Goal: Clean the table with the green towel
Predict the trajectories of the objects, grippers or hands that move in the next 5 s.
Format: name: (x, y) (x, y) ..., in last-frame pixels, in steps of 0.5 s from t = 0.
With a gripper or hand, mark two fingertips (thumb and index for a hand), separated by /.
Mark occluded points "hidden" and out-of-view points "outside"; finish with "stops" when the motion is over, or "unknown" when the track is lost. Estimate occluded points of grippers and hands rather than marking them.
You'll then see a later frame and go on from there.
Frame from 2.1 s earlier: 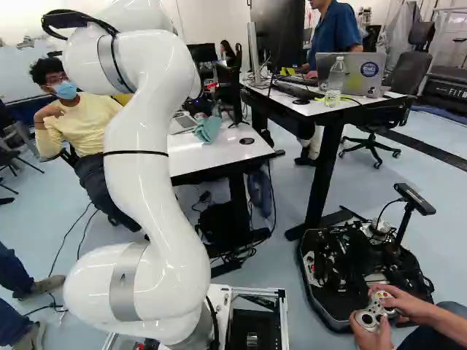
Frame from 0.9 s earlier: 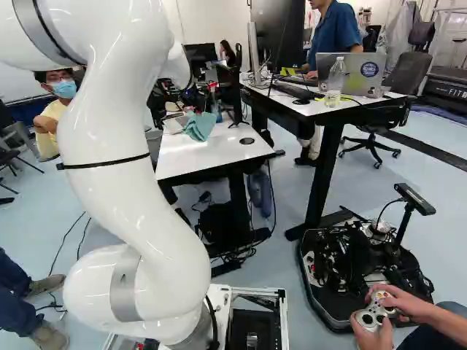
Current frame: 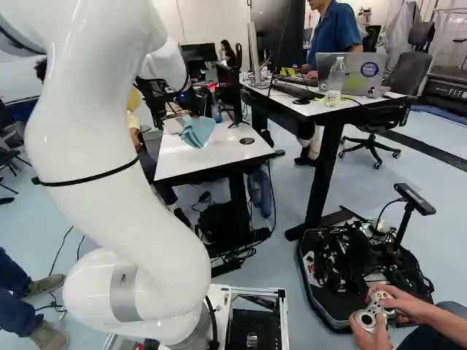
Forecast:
green towel: (198, 131) (202, 128) (207, 124) (210, 122) (212, 120) (212, 120) (213, 124) (213, 128) (213, 130) stops
robot's right gripper: (200, 118)/(201, 118) (205, 115)/(207, 115) (210, 112)/(211, 112) (213, 109)/(214, 109) (214, 108)/(215, 108) (214, 107)/(215, 107) (215, 112)/(216, 112) (215, 117)/(216, 117) (216, 121)/(217, 121) (217, 126)/(218, 126) (217, 128)/(218, 128)

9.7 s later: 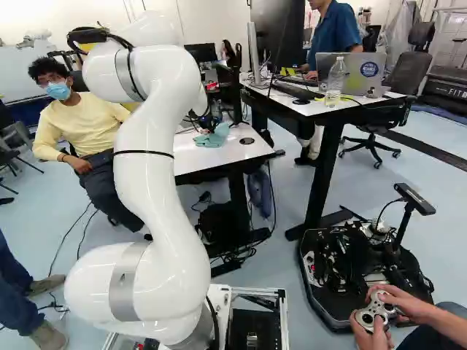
green towel: (212, 136) (209, 135) (210, 134) (210, 133) (208, 131) (205, 130) (205, 132) (205, 135) (202, 134) (198, 132) (190, 133)
robot's right gripper: (214, 134)/(215, 134) (211, 133)/(212, 133) (211, 129)/(212, 129) (212, 124)/(213, 124) (210, 119)/(211, 119) (207, 116)/(208, 116) (207, 119)/(209, 119) (208, 122)/(209, 122) (208, 122)/(209, 122) (203, 120)/(204, 120) (191, 119)/(193, 118)

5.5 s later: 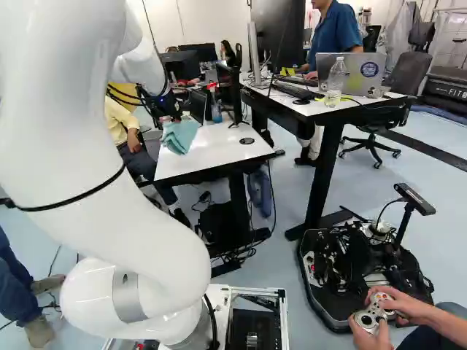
green towel: (180, 136) (174, 140) (173, 148) (175, 160) stops
silver game controller: (374, 312) (376, 313) (376, 313) (376, 313) (375, 311) (375, 311) (374, 311) (374, 311) (374, 312) (375, 316) (382, 330)
human hand on the left: (382, 319)/(353, 314) (380, 317)/(353, 315) (378, 316)/(352, 315) (377, 315)/(353, 314) (375, 313)/(353, 311) (372, 312)/(353, 309) (368, 313)/(352, 310) (367, 313)/(352, 311) (364, 313)/(352, 311) (360, 319)/(351, 315) (365, 336)/(355, 329)
human hand on the right: (380, 304)/(368, 292) (383, 298)/(368, 292) (386, 294)/(368, 292) (385, 295)/(368, 292) (380, 296)/(367, 292) (377, 298)/(366, 292) (377, 300)/(366, 292) (378, 300)/(366, 292) (379, 301)/(366, 293) (379, 304)/(366, 296) (386, 322)/(370, 309)
robot's right gripper: (181, 122)/(183, 122) (174, 126)/(176, 126) (173, 127)/(176, 126) (161, 127)/(186, 124) (157, 126)/(189, 122) (159, 127)/(190, 123) (164, 130)/(195, 126) (173, 134)/(203, 131) (184, 141)/(214, 138) (193, 148)/(224, 147) (199, 155)/(230, 154)

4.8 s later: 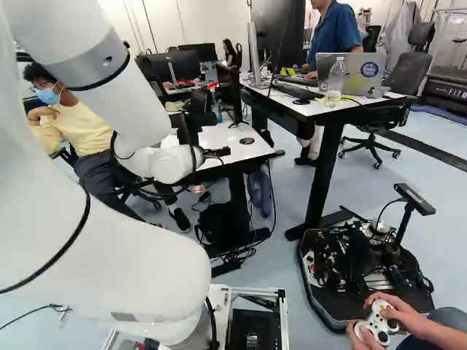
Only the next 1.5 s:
silver game controller: (377, 322) (389, 341) (398, 349) (399, 349)
human hand on the left: (362, 328)/(352, 322) (369, 349)/(361, 340) outside outside
human hand on the right: (381, 312)/(366, 301) (394, 336)/(377, 320) (416, 349)/(380, 333) (404, 348)/(381, 331)
robot's right gripper: (197, 152)/(228, 151) (200, 157)/(232, 157) (202, 160)/(234, 160) (202, 160)/(234, 160)

